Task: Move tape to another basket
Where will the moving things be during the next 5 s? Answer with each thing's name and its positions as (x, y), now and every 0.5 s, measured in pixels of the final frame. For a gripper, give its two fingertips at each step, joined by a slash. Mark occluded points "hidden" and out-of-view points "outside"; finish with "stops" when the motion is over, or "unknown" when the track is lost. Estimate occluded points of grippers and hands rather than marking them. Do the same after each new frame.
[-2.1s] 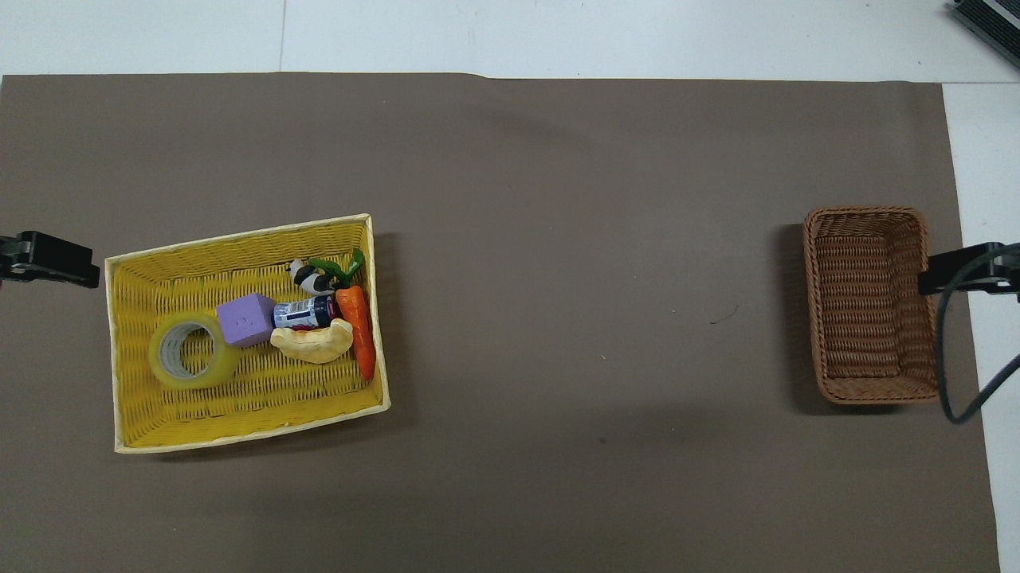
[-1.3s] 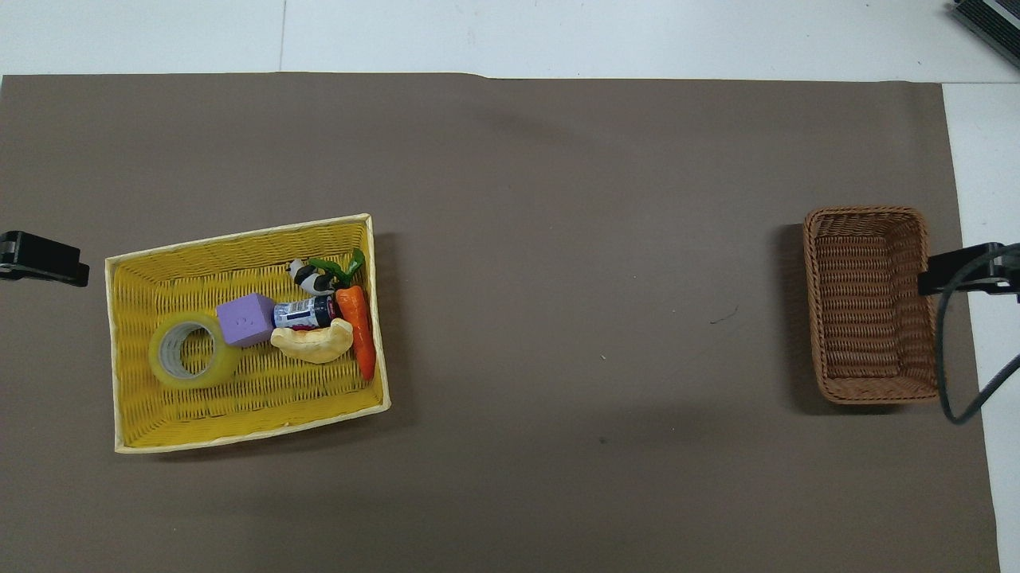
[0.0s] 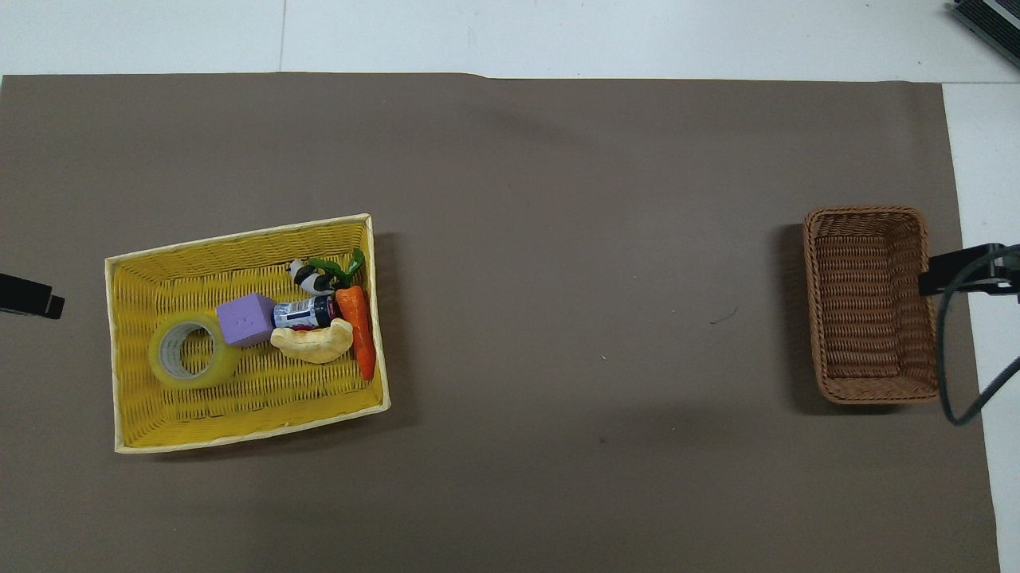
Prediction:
yellow tape roll: (193, 350) (193, 350) (193, 350) (193, 351) (194, 357) (181, 358) (142, 326) (122, 291) (202, 284) (334, 288) (429, 286)
robot's left gripper: (48, 309)/outside (39, 333)/outside (132, 348)/(69, 335) (185, 363)/(134, 352) (179, 365)/(162, 363) (154, 348)/(140, 346) (108, 314)/(92, 312) (73, 295)/(55, 295) (180, 288)/(160, 291) (311, 284)/(294, 288) (399, 288)/(382, 292)
robot's right gripper: (1017, 291)/(926, 286) (1016, 292)/(925, 287) (1015, 292)/(924, 287) (1015, 292)/(924, 287) (1015, 292)/(924, 287) (1016, 292)/(925, 287) (958, 278)/(876, 278) (810, 280)/(744, 273) (661, 292)/(598, 281) (562, 317)/(501, 298) (542, 308)/(484, 285)

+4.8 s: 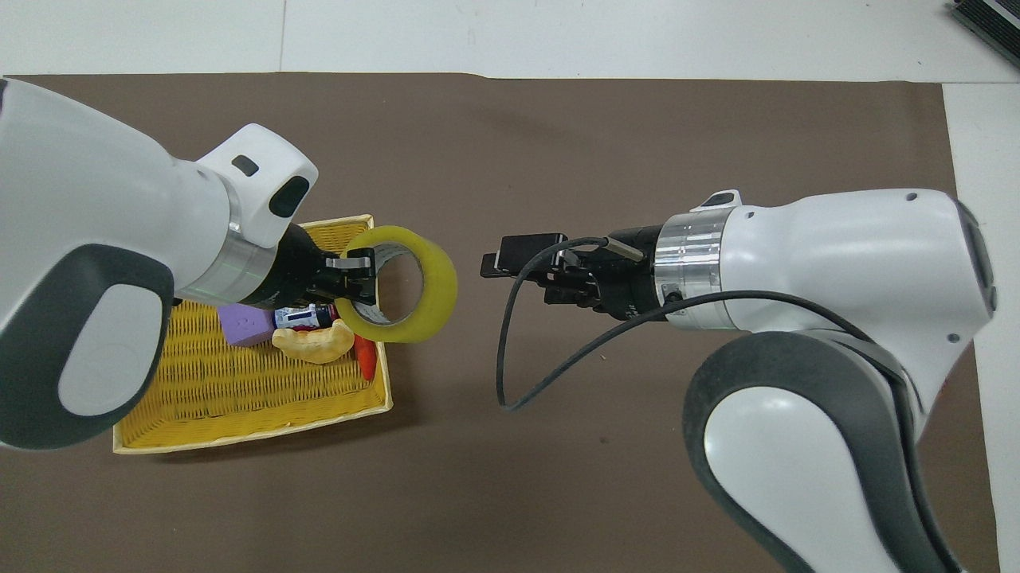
yellow tape roll: (397, 285) (472, 288) (488, 277) (494, 279) (500, 271) (529, 270) (674, 268) (851, 287) (909, 290) (889, 288) (874, 291)
robot's left gripper: (368, 292)/(350, 295) (439, 293)/(421, 296) (459, 283)/(442, 287) (464, 284)/(447, 288) (478, 269)/(432, 283) (487, 258)/(415, 297) (415, 247)/(344, 283) (228, 240)/(155, 255) (126, 248)/(42, 247) (83, 273)/outside (73, 271)/outside
robot's right gripper: (550, 304)/(493, 280) (542, 309)/(485, 289) (545, 308)/(488, 290) (530, 303)/(500, 293) (521, 297)/(519, 296) (532, 294)/(532, 294) (652, 282)/(652, 282) (853, 303)/(853, 303) (915, 298)/(915, 298) (885, 300)/(885, 300) (872, 303)/(872, 303)

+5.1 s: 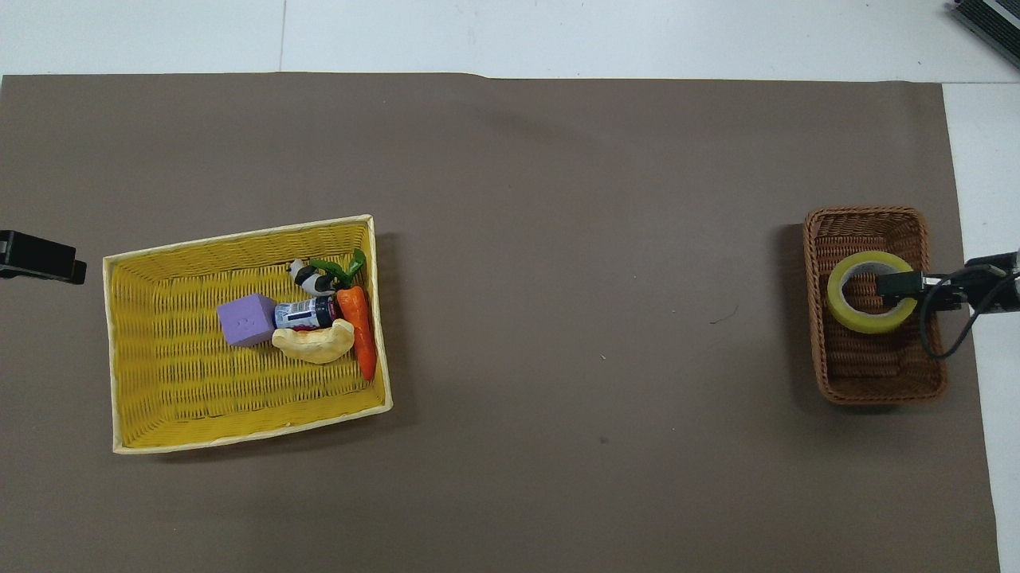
robot's right gripper: (869, 303)/(869, 303) (878, 307)/(858, 301) (908, 272)/(874, 268) (933, 229)/(881, 232) (947, 213)/(875, 212) (904, 256)/(823, 237) (985, 286)/(894, 265) (980, 292)/(890, 281) outside/(932, 296) outside/(928, 302) outside/(930, 310)

